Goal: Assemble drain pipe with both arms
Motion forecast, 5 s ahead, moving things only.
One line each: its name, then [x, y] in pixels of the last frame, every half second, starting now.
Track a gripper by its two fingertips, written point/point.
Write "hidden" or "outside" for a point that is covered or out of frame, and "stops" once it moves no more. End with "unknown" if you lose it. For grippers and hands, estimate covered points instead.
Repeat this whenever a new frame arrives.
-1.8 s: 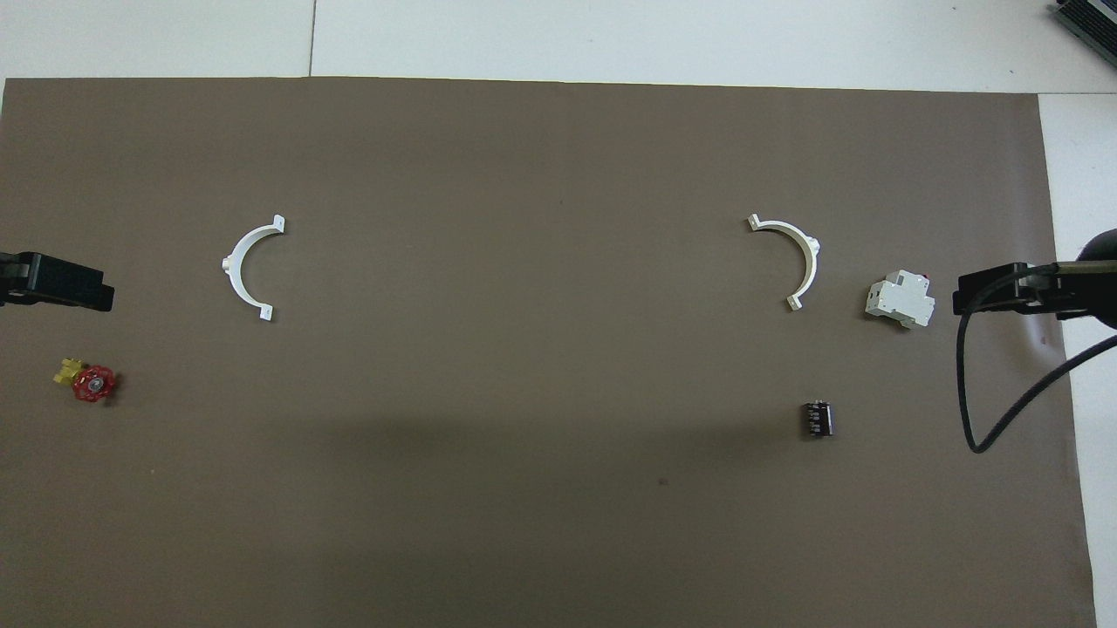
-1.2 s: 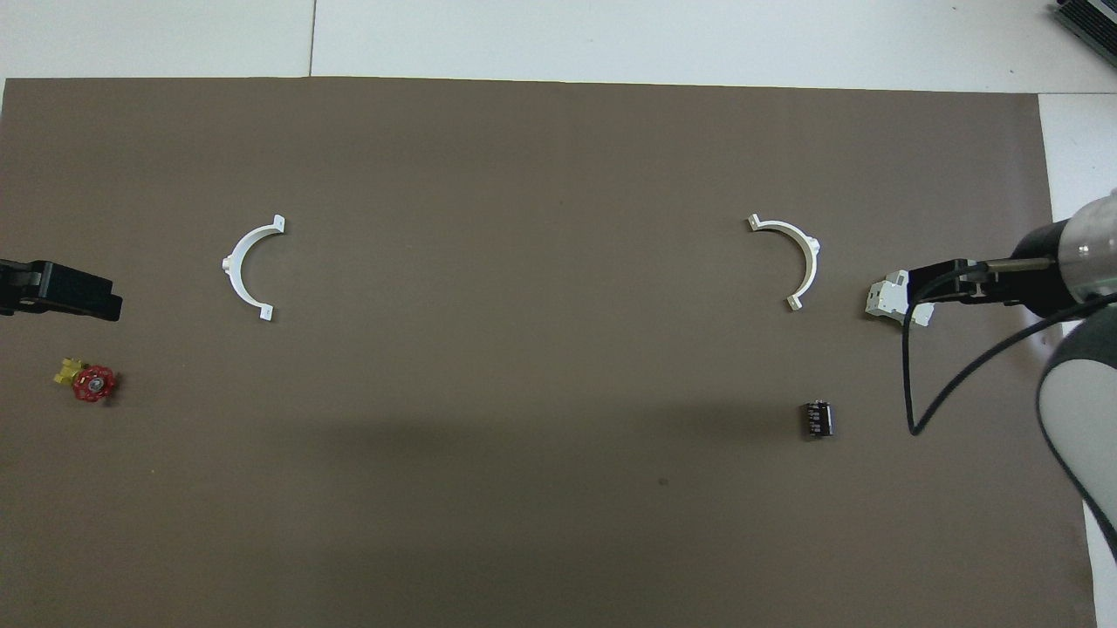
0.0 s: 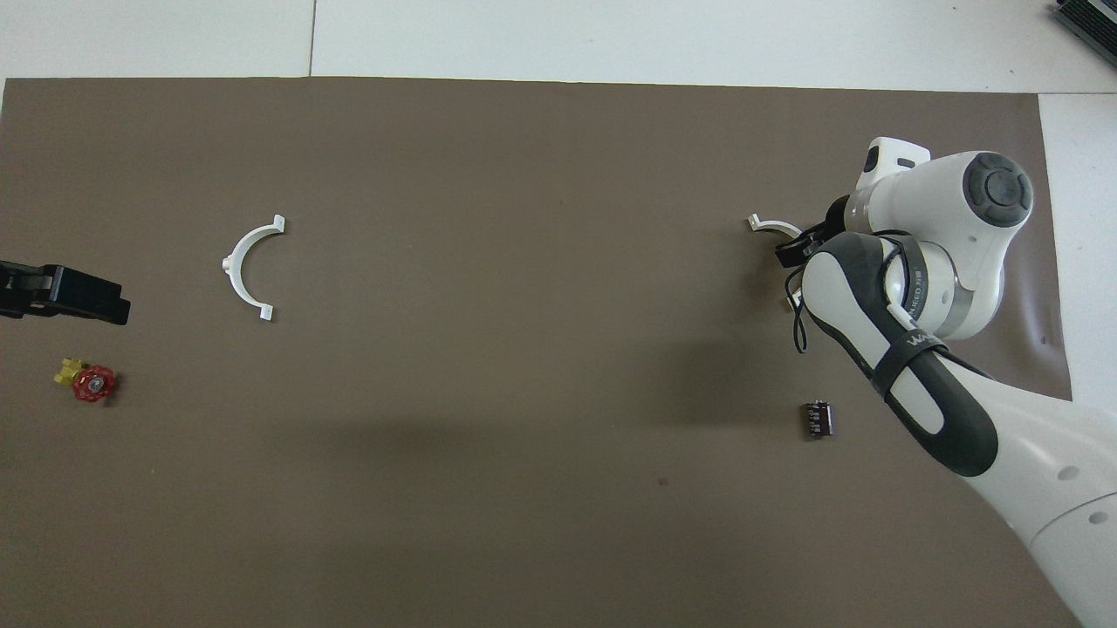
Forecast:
white half-ring pipe clamp: [253, 267] [253, 267] [253, 267] [253, 267] [253, 267] [253, 267] [253, 267] [253, 267] [261, 263] [303, 263] [400, 279]
white half-ring pipe clamp: [787, 260] [785, 256] [754, 257] [657, 276] [562, 310] [552, 317] [548, 324] stops
robot's left gripper: [116, 310]/[16, 305] [113, 298]/[13, 293] [125, 269]/[30, 265] [197, 230]/[123, 228] [209, 250]/[149, 252] [234, 257]/[185, 259] [238, 256]/[191, 258] [238, 257]/[193, 259] [226, 258]/[213, 258] [278, 256]/[265, 255] [381, 272]/[367, 272]
robot's right gripper: [816, 226]/[780, 250] [801, 235]/[792, 242] [780, 239]/[770, 244] [657, 268]/[646, 272] [574, 302]/[562, 305] [570, 303]/[559, 306] [567, 312]/[556, 316] [578, 302]/[537, 315] [669, 255]/[598, 259] [903, 256]/[820, 245] [1047, 301]/[953, 289]

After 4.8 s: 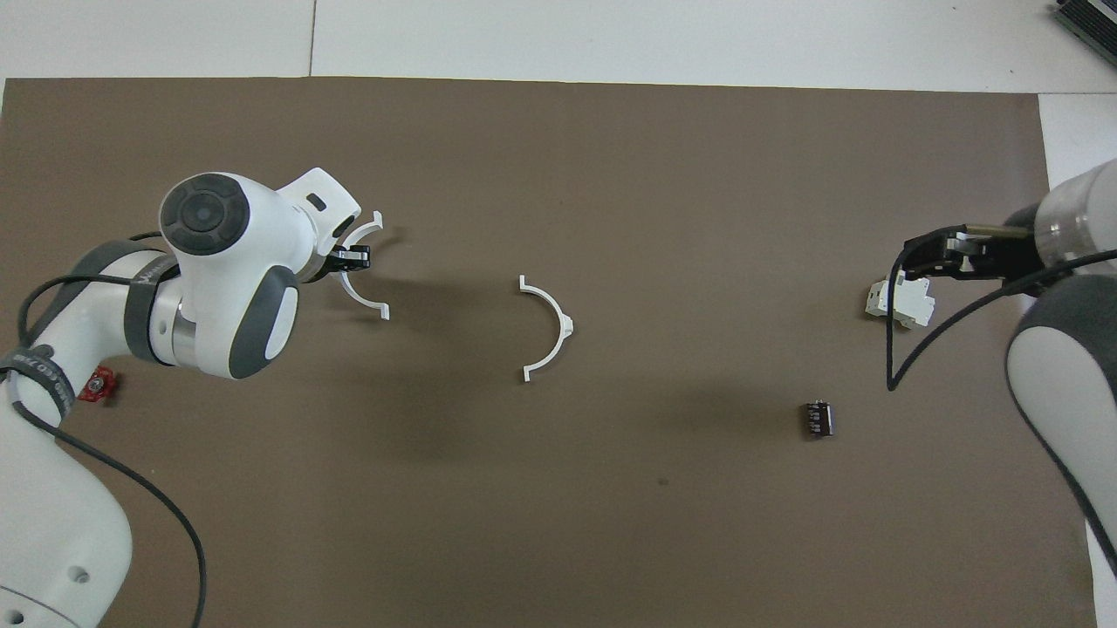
white half-ring pipe clamp: [363, 267] [446, 294] [479, 312] [493, 325] stops
robot's left gripper: [341, 261]/[327, 261] [429, 292]/[415, 292] [457, 306]/[444, 306] [476, 320]/[463, 319] [483, 323]/[470, 322] [483, 323]/[470, 322] [502, 322]/[452, 318] [444, 298]/[374, 293] [356, 304]/[282, 295] [277, 306]/[198, 300] [198, 280]/[108, 276]
robot's right gripper: [997, 284]/[908, 271] [1063, 309]/[965, 298] [1059, 311]/[962, 301] [1070, 309]/[972, 302] [1070, 309]/[972, 302] [1070, 309]/[972, 302] [1069, 309]/[971, 302] stops

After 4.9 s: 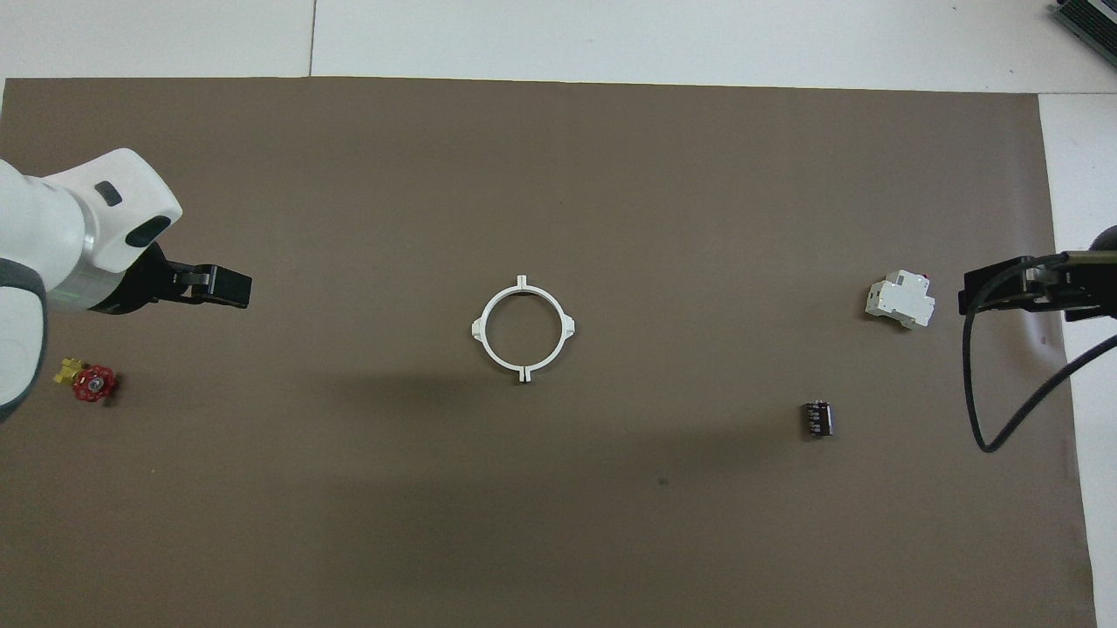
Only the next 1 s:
robot's left gripper: [211, 283]/[123, 279] [120, 277]/[18, 272] [114, 278]/[10, 273]

